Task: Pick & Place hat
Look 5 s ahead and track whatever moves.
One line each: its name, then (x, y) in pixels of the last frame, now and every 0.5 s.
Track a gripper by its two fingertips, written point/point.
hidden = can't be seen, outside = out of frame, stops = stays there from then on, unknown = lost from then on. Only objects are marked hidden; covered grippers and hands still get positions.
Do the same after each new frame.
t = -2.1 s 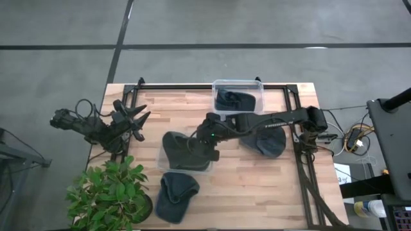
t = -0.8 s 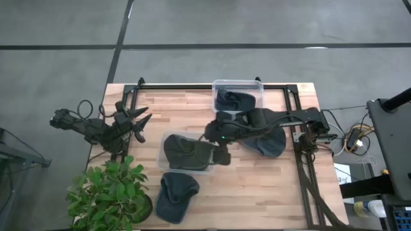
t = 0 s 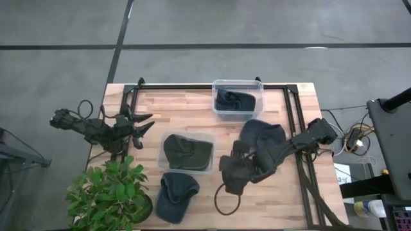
navy blue cap: (263, 138) (263, 138) (263, 138) (263, 138) (263, 138) (263, 138) (263, 138) (263, 138) (262, 139) (257, 145) (253, 157)
robot's right gripper: (226, 172)/(228, 161) (239, 168)/(242, 158) (248, 152)/(251, 143) (248, 145)/(251, 137) (249, 136)/(252, 127) (257, 127)/(262, 119) (267, 127)/(273, 120) (266, 127)/(272, 121) (264, 128)/(269, 122) (263, 134)/(264, 133) (257, 136)/(257, 135)

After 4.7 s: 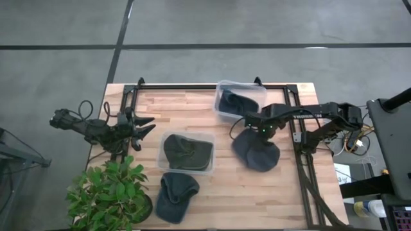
navy blue cap: (256, 151) (252, 161) (248, 172) (249, 183) (249, 183) (249, 183) (249, 175) (248, 168) (247, 160) (230, 124) (203, 108)
robot's right gripper: (263, 139)/(263, 139) (252, 137)/(253, 137) (258, 165)/(258, 164) (259, 173)/(261, 171) (250, 163)/(257, 158) (250, 159)/(257, 154) (250, 164)/(255, 160) (251, 163)/(252, 163) (254, 147)/(254, 147) (245, 113)/(245, 113) (210, 107)/(210, 107)

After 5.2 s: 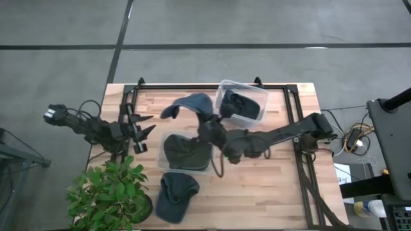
navy blue cap: (189, 107) (179, 108) (179, 112) (181, 113) (179, 110) (178, 107) (182, 106) (187, 102) (197, 95) (223, 79) (243, 80)
robot's left gripper: (154, 117)/(157, 125) (155, 112)/(158, 119) (154, 112)/(155, 112) (156, 111)/(156, 111) (158, 107)/(158, 107) (167, 104)/(167, 105) (173, 100)/(173, 101) (176, 104)/(176, 104) (172, 98)/(175, 103) (165, 91)/(170, 99) (164, 91)/(170, 98)
robot's right gripper: (197, 107)/(197, 107) (183, 110)/(183, 110) (189, 110)/(190, 109) (194, 115)/(201, 105) (196, 117)/(203, 105) (192, 119)/(197, 106) (197, 120)/(201, 108) (199, 111)/(200, 108) (209, 96)/(209, 96) (233, 76)/(233, 76) (267, 74)/(267, 74)

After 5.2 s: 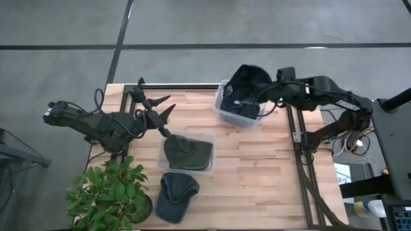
navy blue cap: (247, 87) (237, 92) (238, 98) stops
robot's left gripper: (164, 91)/(170, 99) (164, 91)/(170, 99) (164, 91)/(170, 99) (164, 91)/(170, 99) (165, 93)/(171, 100) (167, 96)/(173, 103) (168, 96)/(173, 103) (169, 98)/(174, 106) stops
robot's right gripper: (268, 84)/(268, 84) (255, 93)/(255, 93) (253, 106)/(256, 106) (255, 100)/(264, 99) (252, 93)/(261, 90) (252, 96)/(255, 95) (243, 110)/(248, 107) (224, 156)/(227, 152) (210, 199)/(213, 195) (192, 209)/(198, 205) (185, 211)/(193, 207)

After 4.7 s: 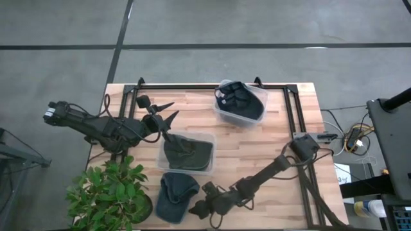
navy blue cap: (176, 197) (175, 198) (175, 199) (180, 203) (196, 199) (209, 178) (220, 138) (232, 103) (234, 102) (236, 101) (238, 101)
robot's left gripper: (169, 99)/(175, 106) (170, 100)/(175, 107) (170, 100)/(175, 107) (170, 100)/(175, 107) (170, 100)/(175, 107) (172, 102)/(177, 109) (173, 103)/(178, 110) (174, 103)/(178, 111) (176, 107)/(180, 115) stops
robot's right gripper: (189, 210)/(195, 207) (182, 212)/(189, 208) (186, 208)/(190, 206) (191, 210)/(191, 210) (221, 204)/(221, 203) (232, 183)/(232, 183) (242, 143)/(243, 142) (254, 106)/(255, 106) (254, 93)/(254, 93) (247, 96)/(247, 96) (248, 95)/(249, 92)

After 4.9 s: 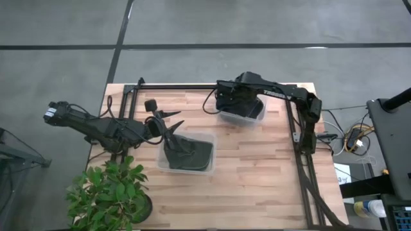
robot's left gripper: (177, 108)/(181, 116) (177, 108)/(181, 116) (178, 112)/(179, 115) (173, 127)/(173, 127) (151, 132)/(151, 132) (145, 138)/(145, 138) (151, 141)/(151, 141) (157, 147)/(157, 147) (160, 149)/(160, 149) stops
robot's right gripper: (247, 96)/(248, 94) (250, 97)/(255, 87) (254, 103)/(255, 102) (252, 126)/(252, 126) (261, 136)/(261, 136) (263, 147)/(263, 147) (262, 150)/(262, 150) stops

